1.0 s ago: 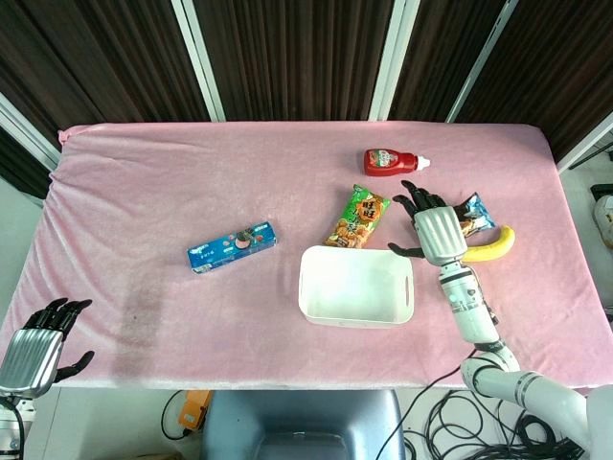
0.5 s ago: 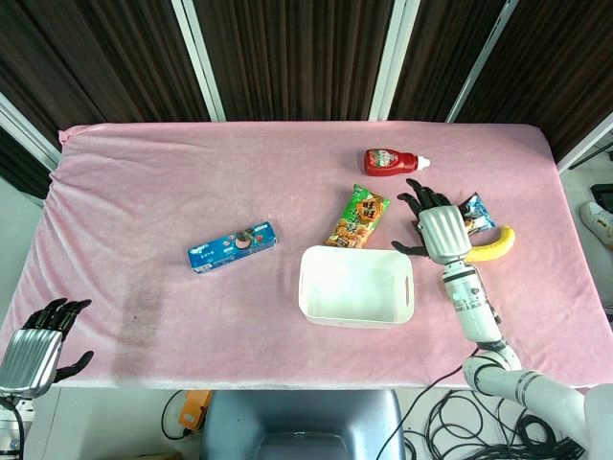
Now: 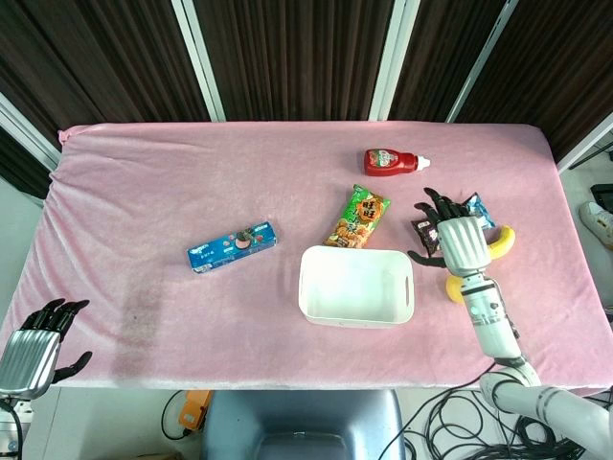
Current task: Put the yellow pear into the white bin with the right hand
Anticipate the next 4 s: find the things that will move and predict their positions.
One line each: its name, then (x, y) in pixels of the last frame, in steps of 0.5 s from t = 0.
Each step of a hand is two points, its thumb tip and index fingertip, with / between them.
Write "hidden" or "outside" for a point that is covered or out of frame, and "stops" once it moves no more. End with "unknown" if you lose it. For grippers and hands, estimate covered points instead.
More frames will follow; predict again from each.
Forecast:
yellow pear: (462, 287) (462, 287) (462, 287) (462, 286) (462, 282) (460, 264) (393, 286) (365, 290) (339, 287)
right robot hand: (408, 252)/(416, 205) (465, 287)/(472, 234) (486, 305)/(492, 246) (469, 304)/(473, 251) (463, 299)/(466, 265) (459, 284)/(466, 246) (397, 306)/(394, 264) (410, 321)/(403, 267) (442, 336)/(441, 274)

